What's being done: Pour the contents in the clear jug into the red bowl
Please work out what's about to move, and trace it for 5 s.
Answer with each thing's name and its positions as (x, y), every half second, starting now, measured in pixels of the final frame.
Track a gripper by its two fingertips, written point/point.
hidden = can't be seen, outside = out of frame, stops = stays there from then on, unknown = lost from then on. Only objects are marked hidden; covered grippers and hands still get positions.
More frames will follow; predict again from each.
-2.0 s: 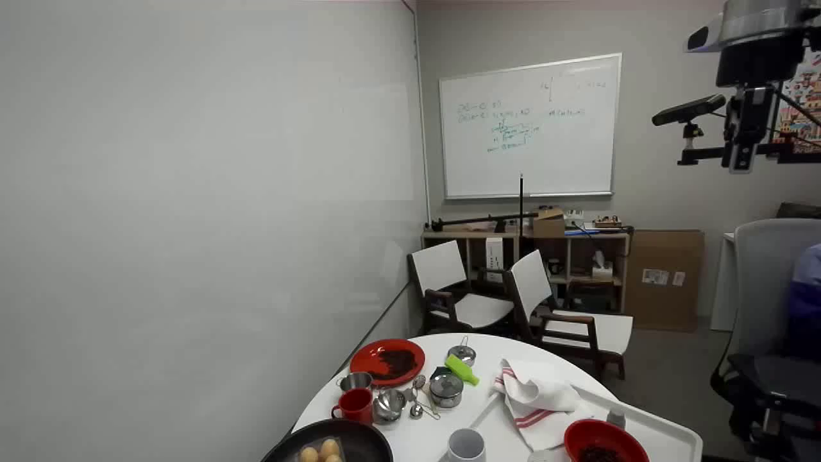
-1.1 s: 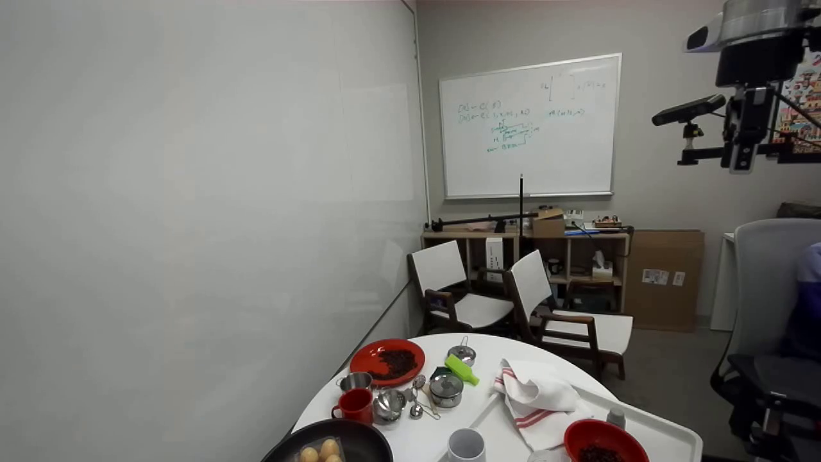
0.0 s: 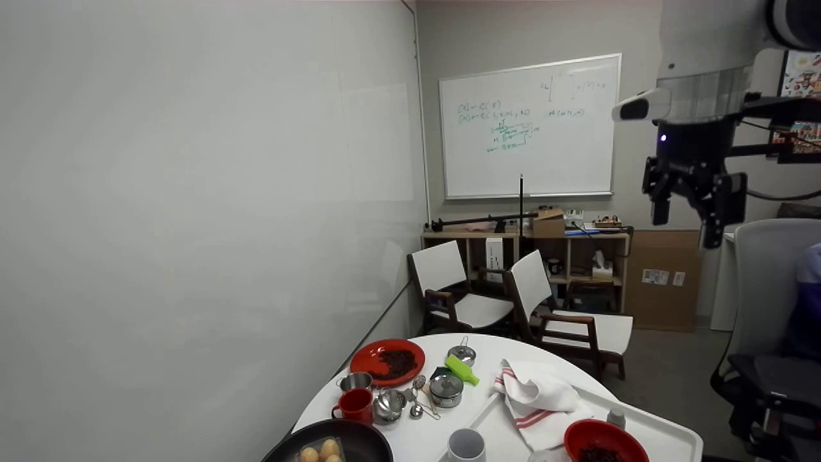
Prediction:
gripper: (658, 224)/(701, 249) (632, 295)/(683, 328) (616, 312)/(667, 343) (608, 320)/(658, 352) (550, 374)/(597, 409) (517, 388)/(558, 422) (506, 407)/(539, 443) (512, 419)/(542, 455) (515, 443)/outside (514, 456)/outside outside

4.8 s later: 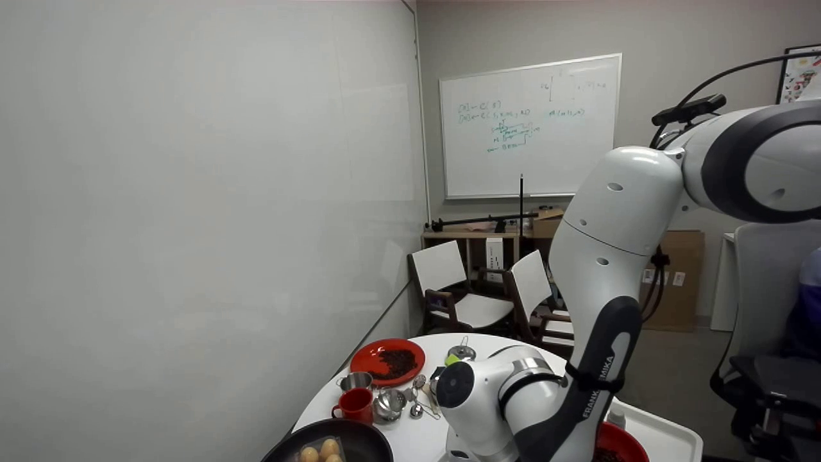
clear plastic jug: hidden hidden hidden (541, 444) (562, 425) (574, 406) (569, 395) (561, 390) (556, 385) (572, 370) (574, 353)
gripper: outside outside outside (513, 445)/(521, 455) (536, 420)/(544, 429) (547, 394)/(554, 403) (543, 380)/(549, 389) (532, 377)/(536, 386) (528, 363)/(532, 372) (556, 349)/(560, 357) (560, 329)/(561, 337)

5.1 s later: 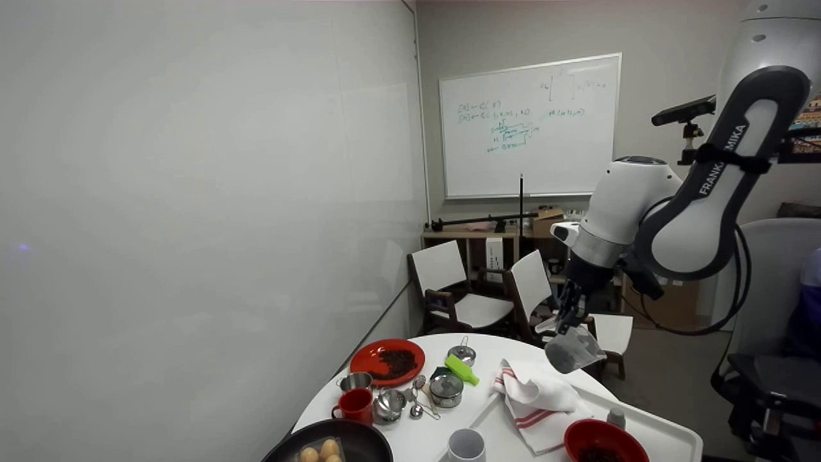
clear plastic jug: (573, 349) (568, 347) (564, 358) (572, 358) (571, 353) (569, 349) (571, 345) (582, 343) (585, 350) (582, 362) (600, 355)
gripper: (557, 326)/(558, 334) (553, 325)/(552, 332) (548, 333)/(548, 341) (556, 334)/(556, 341) (564, 323)/(563, 330) (561, 331)/(559, 339) (557, 324)/(552, 330) (571, 319)/(564, 325) (575, 326)/(568, 333) (569, 342)/(562, 349) (589, 333)/(580, 340)

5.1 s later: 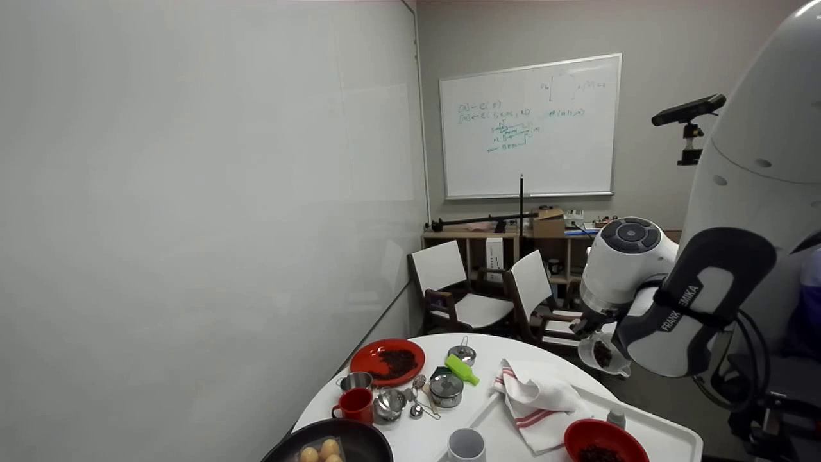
clear plastic jug: (603, 353) (617, 348) (621, 349) (625, 350) (628, 351) (629, 355) (631, 358) (634, 367) (638, 371) (639, 368) (639, 362)
gripper: (592, 331)/(584, 337) (609, 324)/(601, 331) (610, 326)/(601, 332) (612, 325)/(601, 330) (629, 320)/(618, 324) (632, 322)/(620, 326) (622, 330)/(610, 334) (623, 341)/(612, 345) (627, 344)/(616, 348) (629, 344)/(617, 348) (634, 330)/(622, 333)

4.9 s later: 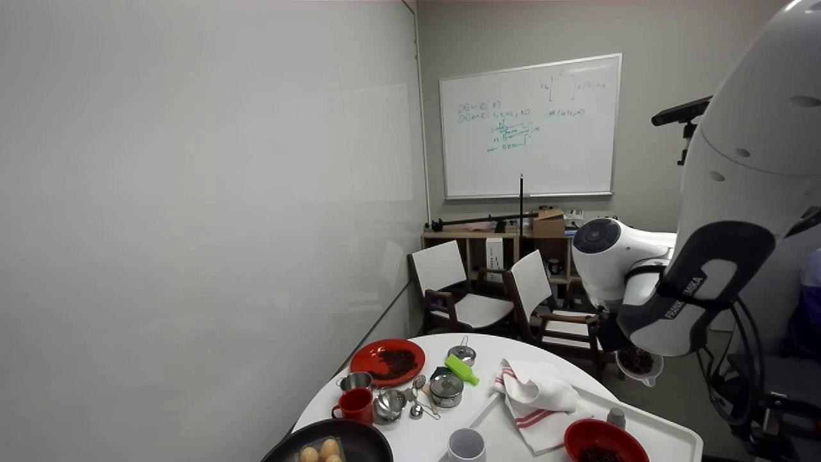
gripper: (631, 333)/(619, 336) (644, 323)/(631, 325) (647, 313)/(634, 316) (642, 309)/(630, 312) (631, 308)/(619, 311) (597, 309)/(586, 313) (586, 306)/(575, 309) (589, 301)/(578, 305) (591, 299)/(580, 303) stops

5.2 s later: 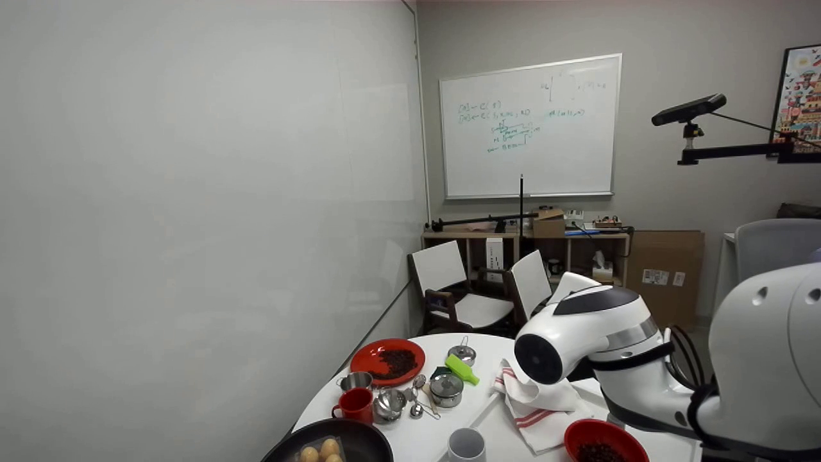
clear plastic jug: hidden hidden hidden hidden hidden hidden hidden (577, 386) (573, 406) (586, 436) (598, 453)
gripper: (595, 296)/(584, 300) (598, 295)/(587, 299) (598, 295)/(587, 299) (596, 300)/(585, 304) (583, 312)/(572, 317) (576, 324)/(567, 329) (565, 339)/(556, 346) (559, 355)/(552, 363) (554, 382)/(548, 391) (564, 414)/(559, 424) (567, 439)/(563, 451)

